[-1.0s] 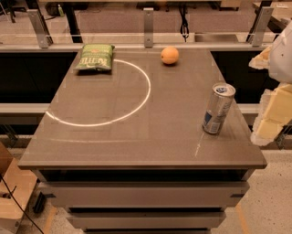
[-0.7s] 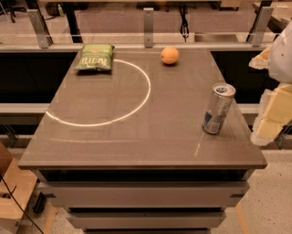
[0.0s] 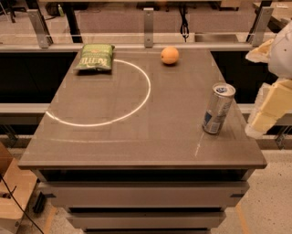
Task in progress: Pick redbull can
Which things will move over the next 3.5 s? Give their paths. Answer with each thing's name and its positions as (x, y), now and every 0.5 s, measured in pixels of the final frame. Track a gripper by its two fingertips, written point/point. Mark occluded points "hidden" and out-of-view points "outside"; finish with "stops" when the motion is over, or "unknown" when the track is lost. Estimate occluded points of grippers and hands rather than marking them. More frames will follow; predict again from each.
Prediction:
silver and blue Red Bull can: (219, 108) (219, 108) (219, 108) (219, 108) (219, 108) (219, 105) (218, 90) (217, 77)
robot gripper: (250, 133)/(247, 57) (242, 131)/(242, 59) (234, 128)/(237, 62) (218, 124)/(227, 67) (214, 118)/(224, 72) (213, 110)/(222, 82) (214, 93)/(222, 71) (214, 80)/(222, 57)

